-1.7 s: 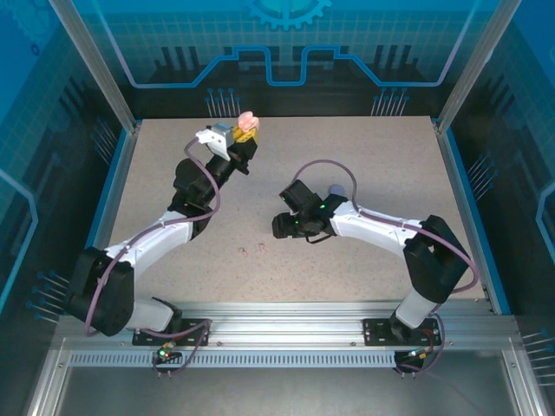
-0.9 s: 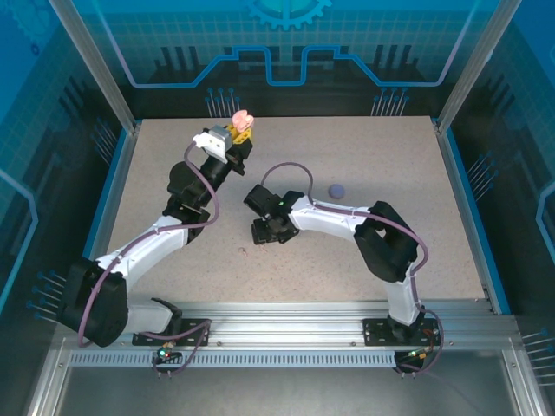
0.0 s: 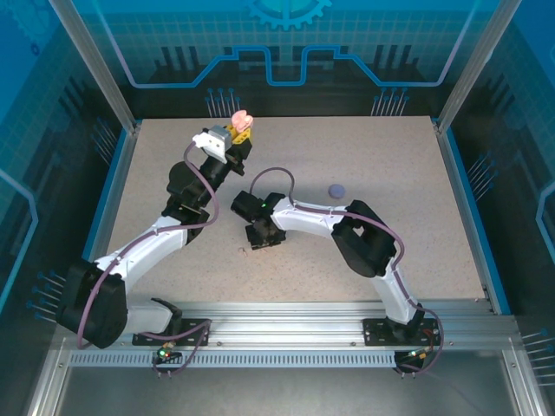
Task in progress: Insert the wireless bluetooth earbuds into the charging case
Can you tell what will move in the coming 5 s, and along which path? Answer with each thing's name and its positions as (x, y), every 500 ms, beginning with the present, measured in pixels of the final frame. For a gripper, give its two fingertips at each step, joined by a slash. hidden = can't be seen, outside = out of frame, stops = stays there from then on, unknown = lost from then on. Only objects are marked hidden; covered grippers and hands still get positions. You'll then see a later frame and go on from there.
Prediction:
pink charging case: (242, 121) (242, 121) (241, 121) (242, 122) (243, 122) (245, 123) (250, 127) (259, 132) (270, 138) (274, 141) (274, 141)
robot's left gripper: (242, 126)/(248, 129) (242, 126)/(248, 129) (242, 126)/(247, 129) (242, 127)/(247, 130) (243, 127)/(249, 130) (243, 126)/(249, 129) (250, 130)/(255, 134) (263, 139)/(268, 144) (269, 140)/(274, 146) stops
robot's right gripper: (258, 244)/(269, 242) (258, 245)/(267, 243) (259, 248)/(266, 246) (260, 248)/(266, 246) (262, 246)/(264, 246) (271, 243)/(273, 243) (289, 199)/(290, 199) (313, 151)/(314, 151) (305, 131)/(306, 131) (285, 135)/(285, 135) (279, 140)/(279, 140)

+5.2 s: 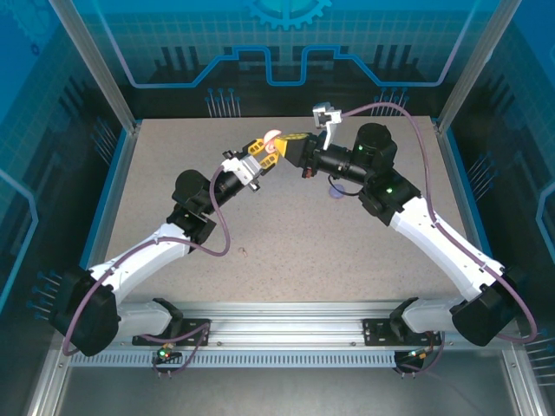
pink charging case: (274, 141) (276, 143) (277, 145) (277, 146) (277, 146) (277, 147) (278, 147) (279, 148) stops
robot's left gripper: (272, 143)/(277, 149) (273, 144)/(278, 150) (276, 148)/(280, 154) (276, 148)/(280, 154) (277, 149)/(281, 155) (276, 149)/(281, 155) (277, 151)/(282, 157) stops
robot's right gripper: (279, 141)/(280, 141) (283, 138)/(284, 138) (293, 136)/(293, 136) (287, 142)/(287, 142) (284, 142)/(284, 142) (285, 142)/(285, 142) (286, 144)/(286, 144) (291, 142)/(292, 141) (290, 142)/(291, 141) (289, 143)/(289, 143) (289, 146)/(289, 146)

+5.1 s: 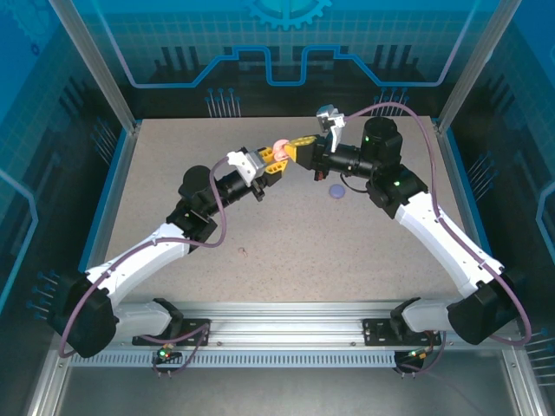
pink charging case: (282, 150) (282, 150) (282, 148) (281, 144) (273, 138) (246, 123) (230, 116) (218, 112) stops
pink earbud: (284, 151) (284, 151) (285, 149) (286, 144) (279, 137) (252, 122) (235, 115) (224, 111) stops
robot's left gripper: (281, 153)/(285, 159) (281, 153)/(285, 159) (280, 150)/(285, 156) (280, 148)/(284, 154) (271, 141)/(276, 146) (245, 127)/(251, 131) (221, 119)/(227, 121) (217, 117)/(223, 120) stops
robot's right gripper: (289, 147)/(289, 147) (288, 149)/(290, 146) (286, 152)/(294, 143) (299, 151)/(312, 134) (297, 200)/(314, 197) (261, 238)/(278, 234) (236, 248)/(249, 243) (238, 255)/(250, 249) (238, 254)/(247, 249) (242, 252)/(247, 249) (253, 252)/(255, 250)

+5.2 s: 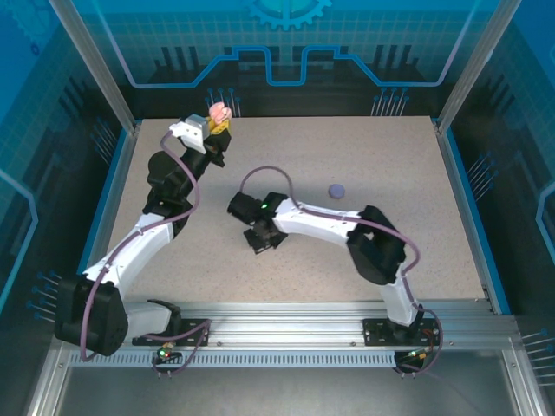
pink charging case: (220, 113) (245, 124) (270, 136) (295, 147) (296, 149) stops
pink earbud: (225, 111) (250, 123) (275, 136) (299, 148) hidden hidden hidden hidden hidden hidden hidden
robot's left gripper: (219, 118)/(225, 120) (251, 131)/(256, 135) (284, 145)/(288, 151) (294, 150)/(298, 156) (295, 153)/(299, 158) stops
robot's right gripper: (263, 244)/(266, 242) (313, 176)/(315, 176) (318, 132)/(322, 131) (303, 129)/(306, 127) (296, 143)/(299, 142) (297, 148)/(300, 147) (298, 149)/(300, 148) (299, 148)/(301, 147) (298, 148)/(300, 146) (298, 150)/(300, 148) (293, 151)/(299, 148)

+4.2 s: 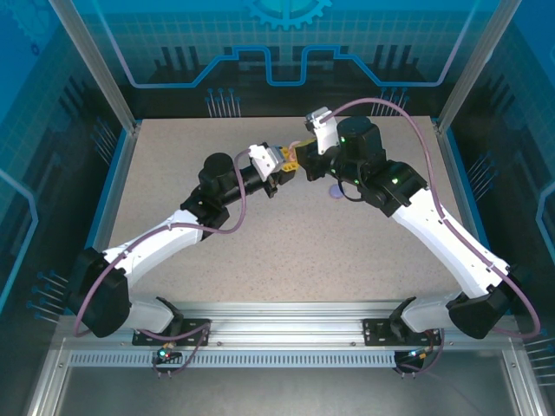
pink charging case: (297, 152) (297, 152) (297, 153) (298, 154) (299, 156) (301, 158) (301, 163) (301, 170) (299, 179) (299, 176) hidden
robot's left gripper: (296, 155)/(299, 161) (295, 156)/(299, 161) (295, 156)/(299, 161) (296, 159)/(300, 164) (299, 161)/(302, 167) (299, 162)/(302, 167) (300, 165)/(303, 171) (300, 164)/(303, 169) (296, 181)/(300, 183) (300, 178)/(304, 178) (298, 186)/(302, 185)
robot's right gripper: (298, 148)/(300, 147) (296, 151)/(299, 149) (292, 152)/(300, 147) (287, 151)/(302, 143) (305, 132)/(324, 126) (299, 127)/(317, 125) (297, 144)/(314, 142) (325, 154)/(344, 153) (342, 188)/(361, 192) (342, 196)/(360, 201) (342, 195)/(360, 200)

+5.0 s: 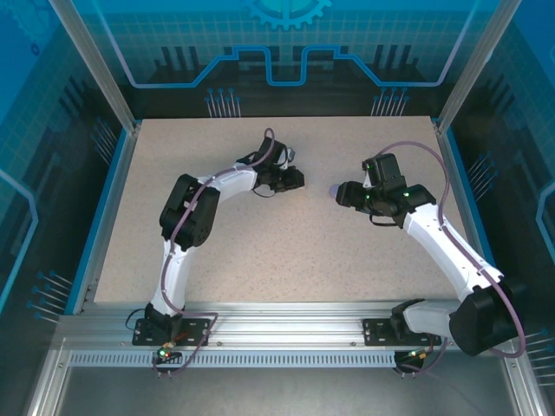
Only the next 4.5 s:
robot's left gripper: (298, 186)/(302, 184) (287, 189)/(298, 186) (262, 176)/(279, 171) (238, 161)/(264, 159) (214, 166)/(243, 171) (189, 183)/(220, 185) (180, 189)/(212, 190) (183, 197)/(212, 198) (181, 192)/(210, 192) (183, 193)/(211, 193)
robot's right gripper: (342, 195)/(360, 200) (343, 195)/(361, 200) (347, 186)/(376, 195) (361, 180)/(393, 188) (379, 185)/(412, 193) (379, 193)/(411, 197) (373, 193)/(404, 194) (360, 197)/(390, 195) stops

